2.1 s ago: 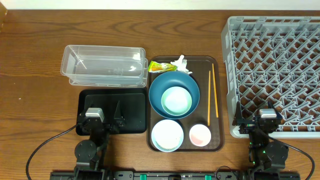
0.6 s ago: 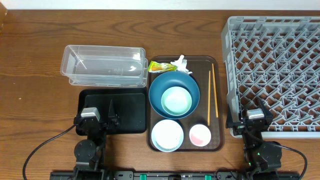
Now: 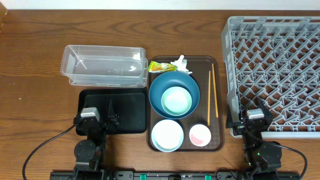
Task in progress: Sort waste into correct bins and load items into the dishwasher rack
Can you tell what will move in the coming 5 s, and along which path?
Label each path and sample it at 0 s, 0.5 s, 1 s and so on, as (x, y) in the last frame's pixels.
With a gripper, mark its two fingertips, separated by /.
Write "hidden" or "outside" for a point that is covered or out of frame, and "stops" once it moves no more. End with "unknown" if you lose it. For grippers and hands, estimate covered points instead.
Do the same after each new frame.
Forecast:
pink cup: (200, 135) (200, 135) (200, 135) (200, 135) (200, 135) (200, 135) (200, 136) (196, 130) (183, 87) (181, 81) (197, 75)
robot's left gripper: (88, 104)/(111, 101) (97, 103)/(119, 102) (102, 101)/(125, 103) (110, 83)/(133, 84) (142, 100)/(163, 102) (176, 118)/(191, 125) (190, 129)/(200, 136) (191, 126)/(191, 126) (168, 79)/(169, 79) (173, 82)/(173, 82) (169, 80)/(175, 78)
robot's right gripper: (229, 105)/(257, 100) (228, 105)/(257, 100) (222, 110)/(250, 100) (225, 91)/(253, 82) (217, 82)/(242, 80) (223, 80)/(247, 84) (223, 81)/(247, 85) (224, 83)/(246, 88) (199, 83)/(213, 74) (181, 95)/(186, 80) (191, 90)/(198, 80)

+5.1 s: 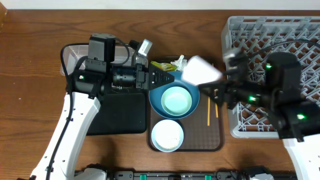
pink cup: (201, 73) (267, 104) (265, 111) (263, 117) (262, 120) hidden hidden (262, 120) stops
mint green bowl: (176, 100) (176, 100) (176, 100) (176, 100) (176, 100) (175, 100) (183, 90) (225, 72) (305, 66) (299, 61) (286, 56)
robot's left gripper: (166, 80)/(174, 77) (149, 81)/(162, 76) (122, 91)/(142, 87) (108, 97)/(132, 92) (85, 94)/(113, 87) stops
robot's right gripper: (204, 85)/(215, 79) (261, 112)/(277, 120) (261, 116)/(277, 124) (258, 107)/(277, 117) (209, 83)/(221, 81) (186, 90)/(194, 89) (187, 94)/(187, 94) (251, 68)/(251, 68) (315, 72)/(315, 72) (305, 63)/(305, 63) (288, 57)/(289, 57)

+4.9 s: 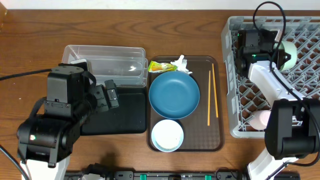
mint green bowl: (287, 55) (282, 59) stops
dark blue plate: (174, 95) (174, 95) (174, 95) (172, 95) (189, 79) hidden hidden (311, 52) hidden hidden (298, 61)
robot's right gripper: (289, 56)/(289, 56) (268, 57)/(285, 56) (207, 64)/(223, 60) (193, 92)/(195, 92) (210, 84)/(210, 84) outside outside outside (315, 47)/outside (294, 48)/(317, 48) (211, 77)/(222, 77)

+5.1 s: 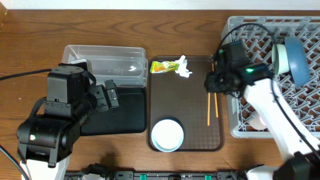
wooden chopstick: (209, 98) (219, 84) (230, 71) (236, 64) (237, 68) (238, 73) stops
wooden chopstick: (215, 91) (215, 91) (215, 91) (215, 91) (215, 91) (215, 91) (214, 91) (211, 85) (222, 65) (238, 68) (237, 70)
robot's right gripper: (205, 85)/(215, 85) (203, 97)/(211, 98) (207, 93)/(207, 93) (248, 62)/(248, 62) (230, 69)/(242, 68) (203, 89)/(211, 89) (211, 92)/(218, 92) (208, 92)/(208, 92) (241, 57)/(241, 57) (236, 65)/(246, 65) (230, 64)/(244, 62)

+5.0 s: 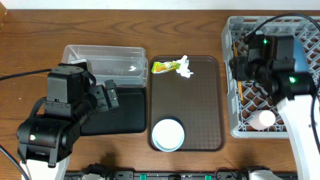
light blue bowl: (168, 135) (168, 135) (168, 135) (168, 135) (168, 135) (169, 129) (170, 122) (159, 115) (146, 108) (135, 103) (132, 104)
white rice: (168, 136) (168, 136) (168, 136) (168, 136) (168, 136) hidden hidden hidden hidden (126, 117) (125, 119)
robot's left gripper: (83, 95)/(113, 86) (83, 95)/(113, 86) (83, 95)/(113, 86) (101, 96)/(130, 92) (155, 114)/(176, 119) (178, 131)/(189, 136) (184, 129)/(185, 129) (163, 101)/(164, 101) (148, 98)/(149, 98) (135, 98)/(135, 98) (131, 100)/(131, 100)
robot's right gripper: (230, 64)/(244, 62) (250, 75)/(270, 72) (270, 93)/(313, 92) stops

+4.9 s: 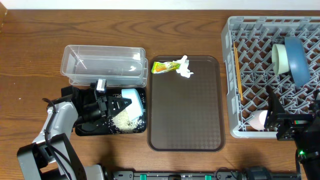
light blue bowl: (133, 105) (130, 104) (132, 108) (136, 103) (179, 67) (229, 60) (244, 66) (247, 65) (246, 67) (241, 69) (239, 67)
robot's left gripper: (131, 101)/(131, 100) (131, 101)/(131, 101) (132, 104)/(132, 104) (136, 104)/(137, 104) (185, 58)/(186, 58) (241, 54)/(241, 54) (251, 64)/(252, 64) (253, 56)/(253, 56) (255, 61)/(256, 60) (240, 59)/(247, 49) (207, 66)/(219, 53)

